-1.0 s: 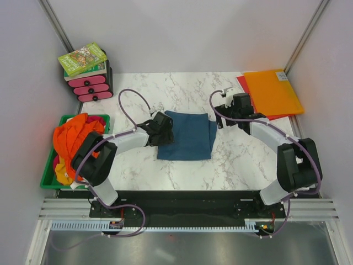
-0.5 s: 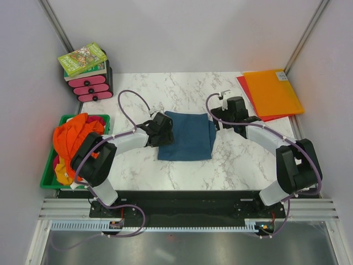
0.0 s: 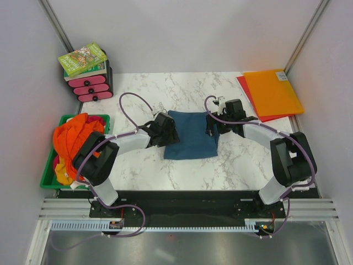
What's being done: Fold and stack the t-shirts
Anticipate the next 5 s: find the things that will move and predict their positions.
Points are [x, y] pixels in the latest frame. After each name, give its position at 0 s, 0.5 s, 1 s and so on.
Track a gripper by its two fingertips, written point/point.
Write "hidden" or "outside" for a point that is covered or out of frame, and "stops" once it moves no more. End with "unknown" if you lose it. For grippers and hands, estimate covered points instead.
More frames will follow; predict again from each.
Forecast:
folded blue t-shirt: [191, 135] [192, 136] [193, 137] [193, 138] [221, 141] [247, 145] [270, 147] [276, 146] stops
robot's left gripper: [169, 143]/[179, 141] [170, 144]/[180, 141] [169, 145]/[180, 142] [169, 145]/[180, 142] [166, 142]/[177, 140] [164, 148]/[176, 147] [165, 151]/[176, 149] [166, 152]/[178, 151] [168, 155]/[179, 155] [169, 156]/[182, 155] [170, 156]/[182, 156]
robot's right gripper: [206, 132]/[220, 128] [206, 132]/[220, 130] [202, 128]/[212, 126] [209, 134]/[209, 134] [241, 135]/[241, 135] [267, 142]/[267, 142] [292, 143]/[292, 143] [299, 143]/[299, 143] [298, 143]/[299, 143] [285, 126]/[299, 127] [275, 145]/[275, 145]

